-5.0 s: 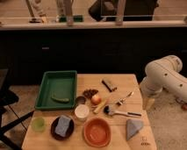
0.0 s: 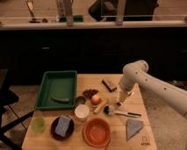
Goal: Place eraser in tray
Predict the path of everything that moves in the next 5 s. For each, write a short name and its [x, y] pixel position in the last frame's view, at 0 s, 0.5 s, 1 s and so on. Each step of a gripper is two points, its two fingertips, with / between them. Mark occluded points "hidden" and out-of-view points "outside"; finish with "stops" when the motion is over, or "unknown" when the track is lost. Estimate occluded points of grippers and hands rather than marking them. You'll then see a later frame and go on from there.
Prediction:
robot's right gripper: [121, 101]/[118, 85] [118, 100]/[116, 84] [115, 99]/[113, 84] [113, 99]/[112, 84] [112, 99]/[111, 84] [111, 96]/[112, 81] [109, 94]/[112, 80] [108, 92]/[114, 80] [106, 90]/[115, 79] [107, 89]/[118, 80] [107, 90]/[118, 81]

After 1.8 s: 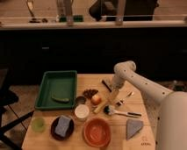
black and grey eraser: [109, 85] [109, 85] [109, 85] [109, 85] [109, 85] [109, 85] [109, 85] [108, 85] [106, 85] [105, 84] [103, 84]
robot's right gripper: [112, 99]/[111, 84] [111, 97]/[111, 82] [110, 95]/[112, 80] [108, 93]/[113, 80] [107, 91]/[115, 79] [107, 89]/[117, 80] [107, 89]/[118, 81] [107, 90]/[117, 81] [107, 91]/[116, 82] [108, 92]/[117, 83] [108, 92]/[116, 84]

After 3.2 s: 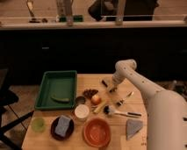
black and grey eraser: [109, 85] [107, 85] [106, 85] [104, 84] [102, 84] [100, 84] [98, 83] [97, 83] [95, 83] [93, 83] [91, 82]
robot's right gripper: [107, 90]/[118, 81] [107, 90]/[117, 82] [108, 91]/[117, 83] [108, 91]/[116, 84] [109, 91]/[115, 85] [111, 88]/[113, 85] [112, 85]/[112, 84] [110, 84]/[111, 83] [107, 83]/[108, 82] [101, 82]/[102, 81] [96, 82]/[96, 81]

